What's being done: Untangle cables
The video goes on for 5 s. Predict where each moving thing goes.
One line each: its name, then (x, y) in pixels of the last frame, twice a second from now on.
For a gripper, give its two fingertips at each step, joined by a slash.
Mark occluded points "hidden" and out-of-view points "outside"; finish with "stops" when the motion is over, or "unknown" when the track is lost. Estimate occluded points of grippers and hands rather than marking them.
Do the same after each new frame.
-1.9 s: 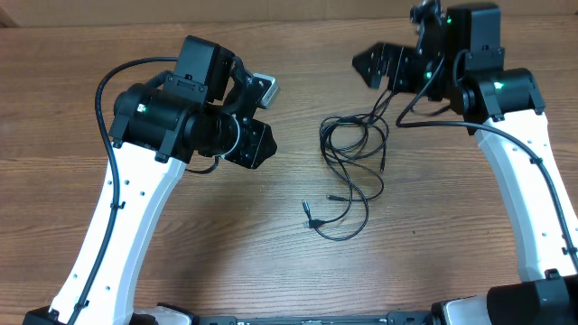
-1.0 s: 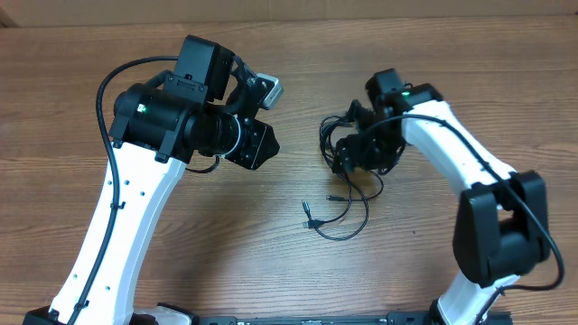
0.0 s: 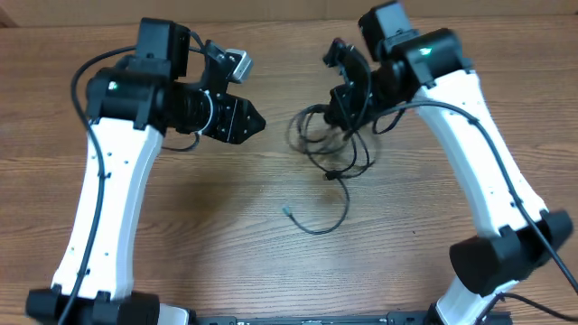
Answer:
tangled black cables: (331, 155) (322, 160) (325, 162) (316, 163) (297, 163) (281, 155) (278, 153) (281, 157) (282, 160) stops
robot's left gripper: (252, 120)/(267, 125) (274, 134)/(285, 135) (297, 140)/(300, 142) (295, 138)/(295, 138) (267, 122)/(267, 122) (264, 94)/(264, 94) (262, 96)/(263, 96) (261, 99)/(261, 99) (275, 105)/(275, 105) (265, 101)/(265, 101) (264, 101)/(264, 101)
robot's right gripper: (331, 117)/(331, 117) (338, 110)/(338, 110) (330, 110)/(331, 110) (342, 115)/(353, 110) (343, 121)/(392, 110) (304, 165)/(332, 145) (285, 149)/(298, 134) (273, 137)/(284, 123) (276, 125)/(276, 125) (277, 132)/(293, 119) (272, 111)/(280, 106)

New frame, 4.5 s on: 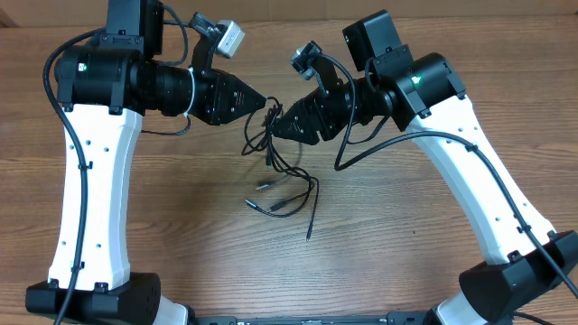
tangled black cables: (279, 161) (278, 161) (278, 162) (276, 162) (277, 155) (285, 143) (289, 136) stops
robot's left gripper: (265, 101)/(265, 101) (264, 101)/(264, 101) (264, 101)/(264, 101) (264, 101)/(264, 101) (261, 101)/(261, 101) (245, 101)/(245, 101) (244, 102)/(246, 102) (244, 112)/(248, 112) (258, 119)/(262, 120) (262, 122)/(265, 123) (261, 128)/(265, 129)
robot's right gripper: (277, 132)/(293, 119) (272, 111)/(280, 106) (267, 129)/(288, 120) (263, 129)/(283, 121) (280, 126)/(280, 126) (340, 106)/(340, 106) (336, 115)/(379, 114) (308, 122)/(348, 116) (275, 100)/(309, 102) (252, 113)/(255, 114) (248, 113)/(273, 121)

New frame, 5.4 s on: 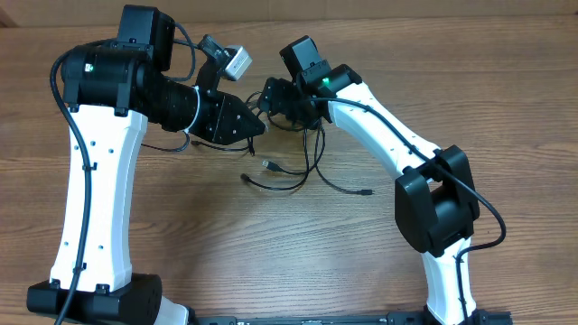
tangled black cables: (287, 135) (287, 135) (287, 135) (290, 141) (313, 153) (314, 161) (303, 162) (297, 165) (293, 170) (290, 174) (282, 159)
robot's left gripper: (260, 127)/(264, 128) (260, 126)/(264, 128) (260, 127)/(265, 128) (260, 124)/(265, 126) (248, 121)/(260, 125) (244, 134)/(263, 139) (258, 141)/(276, 148) (273, 151)/(274, 151) (273, 152)/(273, 152) (266, 155)/(267, 155) (265, 153)/(265, 153)
robot's right gripper: (264, 102)/(296, 116) (273, 84)/(285, 92) (275, 100)/(275, 100) (284, 103)/(284, 103) (314, 113)/(314, 113) (321, 108)/(321, 108) (307, 112)/(307, 112) (297, 120)/(298, 120) (352, 94)/(352, 94) (471, 88)/(471, 88) (392, 116)/(423, 115)

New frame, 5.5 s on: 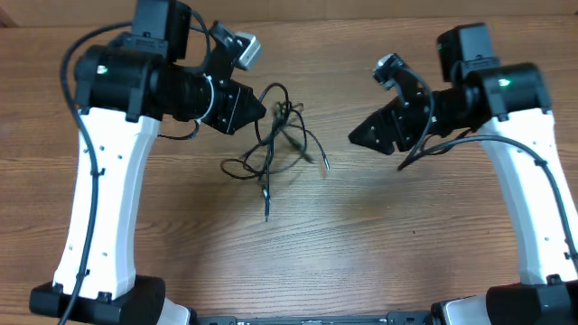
tangled black cables: (275, 144) (270, 148) (284, 144) (302, 133) (332, 123) (329, 127) (305, 130) (251, 131) (212, 137) (236, 161) (267, 169)
robot's left gripper: (264, 111)/(264, 111) (269, 106)/(269, 106) (281, 102)/(281, 102) (283, 104)/(283, 104) (278, 106)/(278, 106) (248, 92)/(248, 92) (217, 79)/(217, 79) (158, 56)/(159, 56) (156, 57)/(156, 57) (249, 92)/(250, 92) (267, 101)/(267, 101)
robot's right gripper: (351, 138)/(365, 125) (303, 140)/(316, 122) (305, 134)/(306, 134) (355, 115)/(355, 115) (422, 128)/(423, 128) (483, 141)/(484, 141) (515, 151)/(515, 151) (571, 179)/(571, 179) (509, 109)/(531, 138) (394, 112)/(411, 115) (311, 137)/(327, 131)

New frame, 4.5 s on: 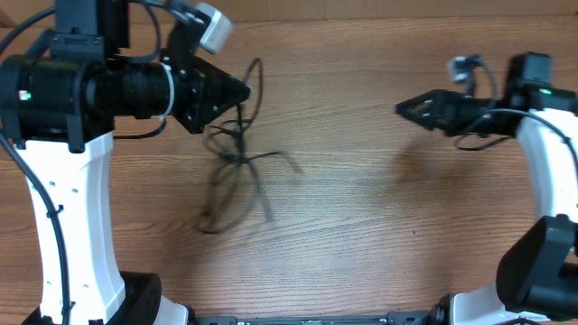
tangled black cables: (236, 161) (267, 169) (285, 174) (283, 176) (285, 176) (304, 174) (349, 170) (358, 165) (347, 157) (350, 177) (345, 176)
robot's left gripper: (249, 92)/(250, 92) (267, 101)/(267, 101) (275, 104)/(275, 104) (275, 100)/(275, 101) (276, 92)/(276, 92) (273, 92)/(273, 92) (270, 88)/(270, 88) (255, 90)/(267, 102) (275, 128)/(285, 140) (306, 141)/(312, 153) (308, 143)/(311, 151)
robot's right gripper: (394, 112)/(411, 115) (311, 137)/(327, 131) (268, 158)/(283, 152) (259, 160)/(280, 157) (250, 180)/(254, 179) (298, 170)/(298, 170) (381, 143)/(381, 143) (366, 137)/(366, 137) (366, 122)/(366, 122) (360, 129)/(360, 129) (352, 127)/(352, 126)

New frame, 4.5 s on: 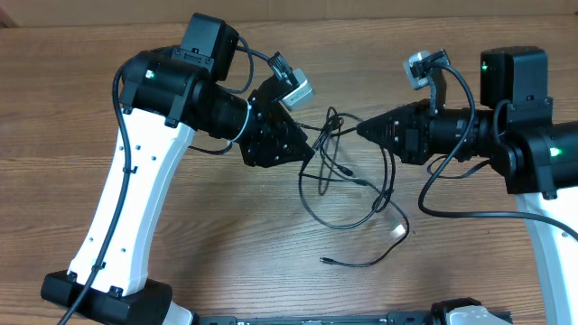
tangled black cables: (350, 177) (345, 176) (340, 175) (336, 173) (316, 172) (301, 172) (308, 175) (313, 170) (316, 166) (322, 163) (323, 159)
robot's left gripper: (306, 141)/(312, 153) (308, 143)/(311, 151) (312, 149)/(313, 150) (314, 159)/(314, 159) (290, 138)/(290, 138) (258, 133)/(258, 133) (271, 136)/(271, 136) (285, 113)/(286, 113) (298, 113)/(298, 113) (305, 109)/(305, 109) (308, 102)/(309, 102)
robot's right gripper: (360, 129)/(360, 129) (352, 127)/(352, 126) (350, 117)/(350, 117) (352, 97)/(352, 97) (395, 67)/(395, 67) (571, 25)/(571, 25) (510, 69)/(513, 71) (368, 126)/(385, 119) (333, 117)/(346, 108) (313, 131)/(325, 119) (306, 129)/(320, 120)

